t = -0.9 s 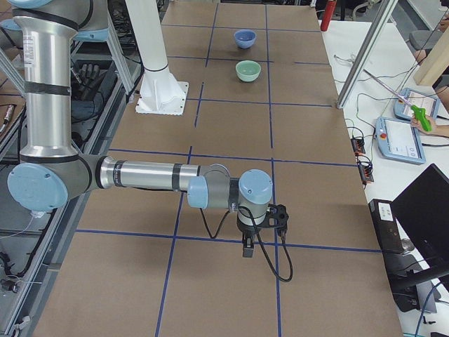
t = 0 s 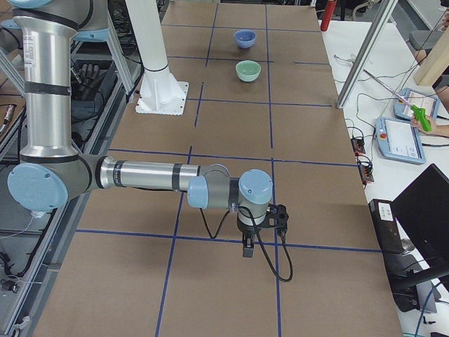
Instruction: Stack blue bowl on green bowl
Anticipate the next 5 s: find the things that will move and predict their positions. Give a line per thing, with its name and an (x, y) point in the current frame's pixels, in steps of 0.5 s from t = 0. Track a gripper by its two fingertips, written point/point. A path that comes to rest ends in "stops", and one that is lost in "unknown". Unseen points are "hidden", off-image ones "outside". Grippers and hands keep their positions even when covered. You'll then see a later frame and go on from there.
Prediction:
blue bowl: (245, 39) (245, 39) (245, 39) (245, 39) (245, 39) (245, 38) (244, 28) (252, 14) (258, 9) (254, 30) (252, 50)
right gripper: outside outside (247, 23)/(247, 20) (246, 30)/(246, 26) (244, 36)/(244, 33) (244, 34)/(244, 32) (244, 24)/(244, 22) outside outside (251, 25)/(251, 23) (249, 45)/(249, 43)

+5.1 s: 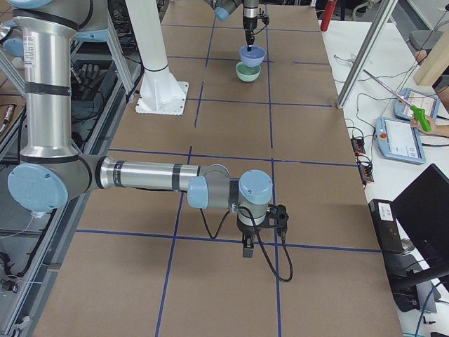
blue bowl: (252, 55) (251, 60) (250, 63) (249, 66) stops
right gripper: (249, 51)/(249, 48) (248, 55)/(248, 53) (251, 52)/(251, 49) (254, 47)/(254, 44) (261, 33)/(261, 29) (269, 11)/(269, 7) outside outside outside outside outside

